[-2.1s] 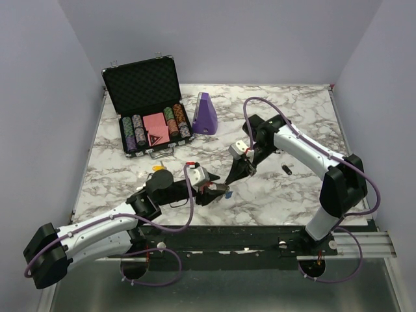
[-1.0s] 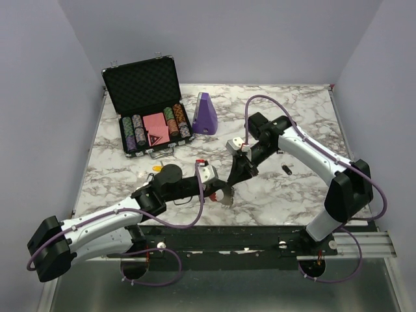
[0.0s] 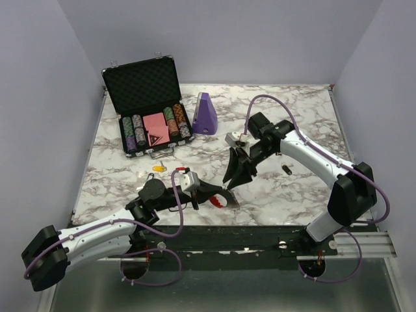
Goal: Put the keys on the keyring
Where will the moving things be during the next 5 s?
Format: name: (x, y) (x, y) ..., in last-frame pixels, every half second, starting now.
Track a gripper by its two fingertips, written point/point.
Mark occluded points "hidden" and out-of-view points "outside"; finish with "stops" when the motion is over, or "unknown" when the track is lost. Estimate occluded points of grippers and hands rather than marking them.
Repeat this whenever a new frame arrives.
metal keyring with red handle: (224, 200) (224, 198) (225, 197) (226, 198) (221, 192) (220, 198) (219, 198) (219, 201) (221, 207) (222, 212) (219, 213)
key with blue tag: hidden hidden hidden hidden (222, 202) (228, 201) hidden hidden (228, 208) (228, 213) (226, 210)
robot's left gripper: (223, 189)/(223, 189) (223, 189)/(223, 189) (218, 181)/(222, 192) (216, 180)/(221, 189) (222, 184)/(223, 186) (222, 184)/(223, 187) (222, 187)/(222, 187) (216, 192)/(216, 192) (216, 200)/(216, 200) (212, 200)/(212, 200) (212, 198)/(212, 198)
robot's right gripper: (227, 187)/(223, 182) (223, 188)/(223, 188) (223, 187)/(223, 187) (222, 185)/(222, 185) (222, 185)/(222, 185) (222, 185)/(222, 185) (222, 185)/(221, 184) (227, 189)/(223, 182) (232, 193)/(225, 184) (235, 188)/(229, 179) (237, 188)/(231, 178)

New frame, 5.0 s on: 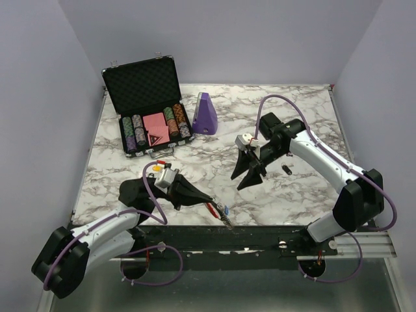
metal keyring with red handle: (219, 213) (220, 211) (210, 187) (206, 184) (211, 186) (213, 188) (213, 190) stops
key with blue tag: (226, 210) (225, 207) hidden hidden hidden hidden hidden (223, 193) stops
robot's left gripper: (212, 199)/(212, 199) (211, 195)/(211, 195) (208, 166)/(208, 166) (208, 175)/(208, 175) (215, 176)/(215, 176) (216, 179)/(216, 179) (216, 182)/(216, 182) stops
robot's right gripper: (237, 188)/(231, 179) (238, 188)/(232, 178) (238, 180)/(234, 170) (236, 180)/(232, 171) (233, 179)/(228, 170) (237, 175)/(233, 164) (260, 161)/(263, 152) (285, 162)/(290, 158) (285, 161)/(289, 160) stops

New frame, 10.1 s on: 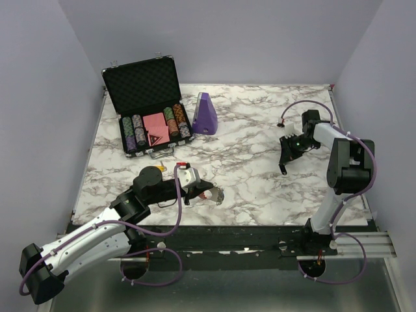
metal keyring with red handle: (211, 194) (211, 194) (211, 194) (211, 194) (211, 194) (211, 194) (212, 188) (218, 179) (220, 180) (220, 184) (220, 186)
key with blue tag: (221, 194) (221, 194) (221, 194) (221, 194) (221, 194) (221, 194) (222, 189) (228, 181) (231, 183) (231, 189) (229, 189)
key with black tag: (283, 169) (283, 170) (283, 170) (281, 171) (281, 170) (278, 170) (273, 144) (260, 147) (248, 162) (241, 175) (230, 180)
robot's left gripper: (214, 185)/(214, 185) (214, 185)/(214, 185) (214, 185)/(214, 185) (214, 185)/(214, 185) (214, 185)/(214, 185) (214, 185)/(214, 185) (211, 182)/(211, 182) (215, 171)/(215, 171) (222, 176)/(222, 176) stops
robot's right gripper: (280, 163)/(282, 162) (280, 164)/(281, 164) (280, 164)/(281, 163) (280, 165)/(281, 165) (280, 165)/(280, 165) (279, 164)/(279, 164) (274, 138)/(274, 138) (258, 145)/(258, 145) (247, 163)/(247, 163) (241, 171)/(241, 171) (230, 174)/(230, 174)

